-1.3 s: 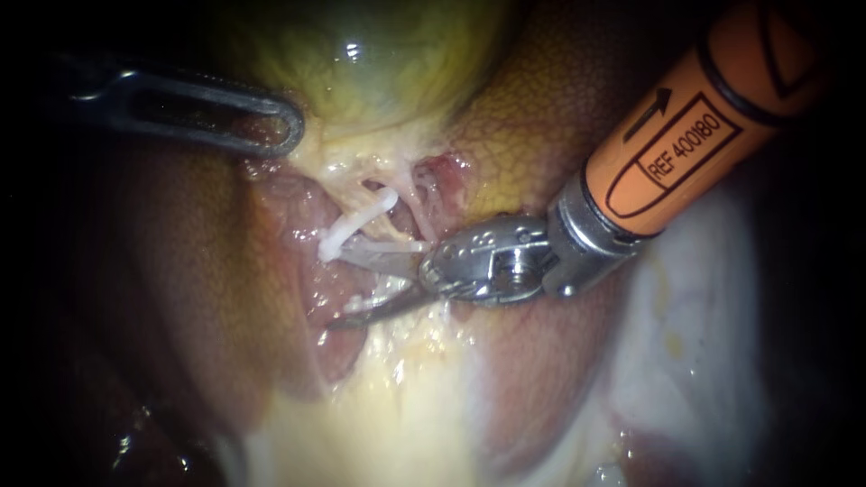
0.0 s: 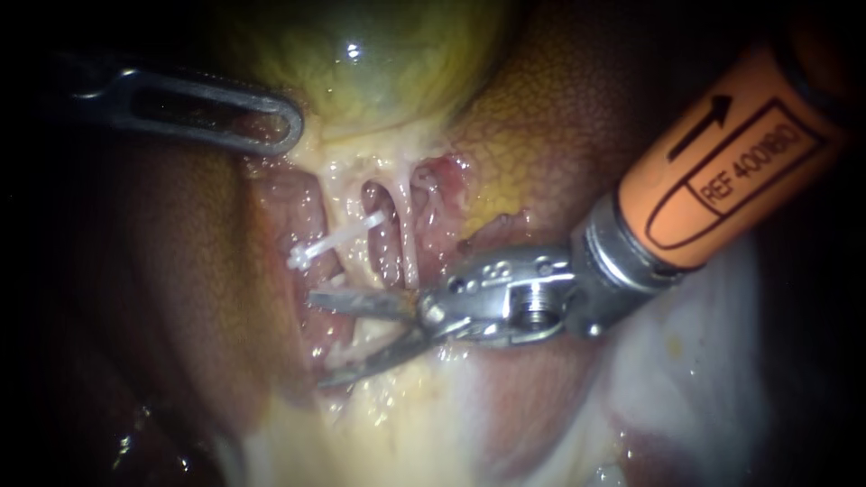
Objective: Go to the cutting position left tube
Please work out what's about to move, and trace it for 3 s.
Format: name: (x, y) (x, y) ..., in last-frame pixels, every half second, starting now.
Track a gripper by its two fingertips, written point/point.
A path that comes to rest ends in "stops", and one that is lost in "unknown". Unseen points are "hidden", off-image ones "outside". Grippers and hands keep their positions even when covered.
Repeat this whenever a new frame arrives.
pale tube with white clips: (356, 280) (355, 279) (353, 278) (351, 277) (348, 278) (337, 278) (329, 277)
right gripper: (310, 298)/(317, 383) (343, 277)/(352, 357) (376, 257)/(387, 331) (367, 249)/(371, 313) (332, 257)/(323, 320) (262, 271)/(271, 334) (217, 274)/(245, 343)

